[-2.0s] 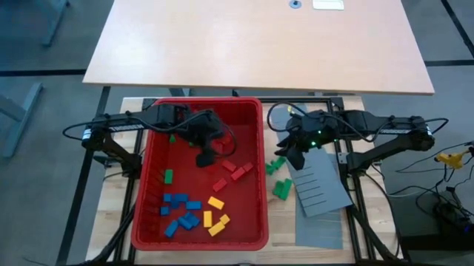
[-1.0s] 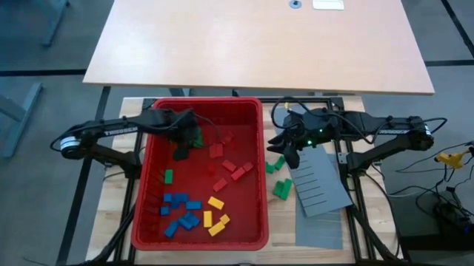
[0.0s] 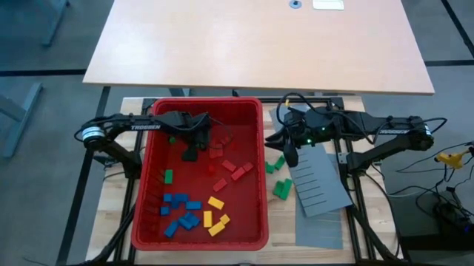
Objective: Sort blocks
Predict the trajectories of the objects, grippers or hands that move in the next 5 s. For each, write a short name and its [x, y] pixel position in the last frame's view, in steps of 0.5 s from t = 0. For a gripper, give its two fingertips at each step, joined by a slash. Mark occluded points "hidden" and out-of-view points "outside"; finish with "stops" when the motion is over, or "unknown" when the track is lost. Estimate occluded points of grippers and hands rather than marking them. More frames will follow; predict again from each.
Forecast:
green cylinder block: hidden hidden hidden hidden hidden [218, 124] [229, 128] stops
left gripper: [201, 149]/[202, 136] [200, 149]/[201, 138] [199, 150]/[200, 139] [198, 149]/[199, 140] [207, 131]/[208, 125] [219, 124]/[219, 119] [230, 128]/[231, 122] stops
right gripper: [264, 146]/[265, 140] [262, 148]/[263, 143] [259, 151]/[260, 146] [258, 152]/[258, 149] [252, 145]/[252, 140] [242, 141]/[243, 134] [231, 140]/[233, 133] [231, 138]/[234, 129] [230, 138]/[233, 128] [224, 140]/[228, 130] [222, 139]/[226, 131]

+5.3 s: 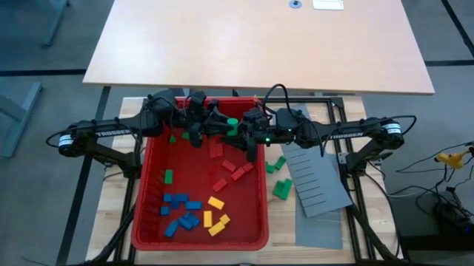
green cylinder block: [232, 129] [233, 128] [246, 130] [274, 146] [273, 185] [298, 208] [284, 221] [275, 236] [267, 248] [259, 259] [258, 260]
left gripper: [233, 129]/[233, 123] [232, 131]/[234, 122] [231, 135]/[235, 119] [225, 138]/[229, 124] [221, 142]/[224, 129] [201, 144]/[203, 132] [195, 137]/[197, 126] [197, 138]/[199, 128] [197, 140]/[198, 130] [195, 142]/[196, 132] [196, 143]/[197, 135]
right gripper: [221, 139]/[224, 132] [222, 139]/[226, 132] [235, 140]/[238, 134] [270, 152]/[273, 145] [284, 165]/[287, 151] [284, 163]/[286, 149] [278, 160]/[281, 152] stops

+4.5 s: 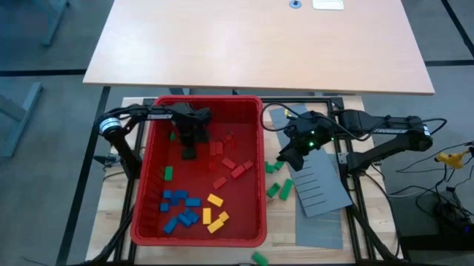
long green block: hidden hidden hidden hidden [194, 138] [203, 135] [220, 136] [262, 154] [280, 163] [287, 164] [287, 164]
left gripper: [195, 142]/[196, 132] [196, 143]/[197, 135] [194, 143]/[196, 135] [193, 142]/[195, 135] [194, 141]/[195, 134] [204, 138]/[202, 131] [221, 139]/[216, 133] [262, 157]/[258, 151] [277, 164]/[274, 157] [271, 163]/[270, 149] [253, 150]/[253, 138]
right gripper: [276, 159]/[279, 152] [276, 160]/[279, 153] [277, 161]/[279, 154] [277, 162]/[280, 155] [277, 162]/[280, 155] [277, 160]/[279, 153] [279, 155]/[280, 148] [292, 141]/[292, 134] [297, 141]/[296, 135] [300, 150]/[299, 145] [295, 192]/[295, 186]

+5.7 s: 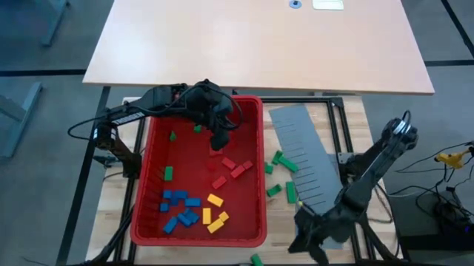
left gripper: [227, 133]/[229, 122] [222, 134]/[224, 123] [217, 136]/[219, 124] [213, 135]/[215, 123] [209, 133]/[211, 121] [205, 132]/[207, 120] [202, 130]/[204, 118] stops
right gripper: [289, 250]/[290, 245] [279, 256]/[279, 247] [269, 261]/[268, 249] [259, 257]/[259, 246] [250, 252]/[250, 242] [254, 258]/[252, 248] [258, 263]/[255, 253] [258, 264]/[255, 255] [258, 261]/[252, 254] [255, 253]/[249, 247] [251, 240]/[246, 234]

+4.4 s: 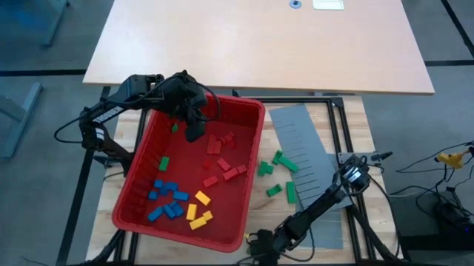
green cylinder block: hidden [248, 241] hidden hidden hidden hidden hidden [266, 180] stops
left gripper: [201, 128]/[204, 116] [201, 128]/[204, 116] [201, 128]/[203, 116] [201, 128]/[203, 116] [200, 128]/[203, 116] [200, 128]/[202, 117] [200, 129]/[202, 117] [198, 130]/[200, 118] [193, 130]/[196, 118] [188, 129]/[193, 118] [183, 128]/[192, 118]
right gripper: [256, 257]/[250, 252] [252, 241]/[246, 235] [250, 237]/[245, 231] [251, 234]/[246, 228] [252, 230]/[247, 225] [253, 226]/[248, 221] [260, 210]/[254, 206] [268, 186]/[261, 188] [271, 181]/[267, 176] [270, 172]/[269, 164] [267, 158]/[266, 154]

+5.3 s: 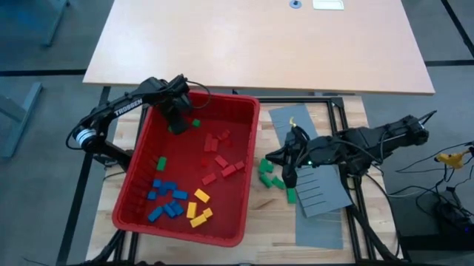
left gripper: [179, 127]/[189, 118] [182, 126]/[193, 118] [186, 124]/[197, 119] [189, 123]/[201, 119] [193, 123]/[204, 121] [195, 128]/[206, 125] [197, 136]/[206, 130] [192, 138]/[200, 132] [185, 138]/[192, 132] [180, 139]/[184, 131] [178, 139]/[178, 129]
right gripper: [266, 158]/[265, 154] [263, 151]/[263, 148] [261, 144]/[261, 141] [259, 139]/[259, 136] [259, 145]/[259, 141] [258, 147]/[258, 143] [258, 147]/[258, 143] [259, 148]/[259, 145] [259, 150]/[259, 146] [259, 151]/[259, 148] [260, 155]/[260, 151]

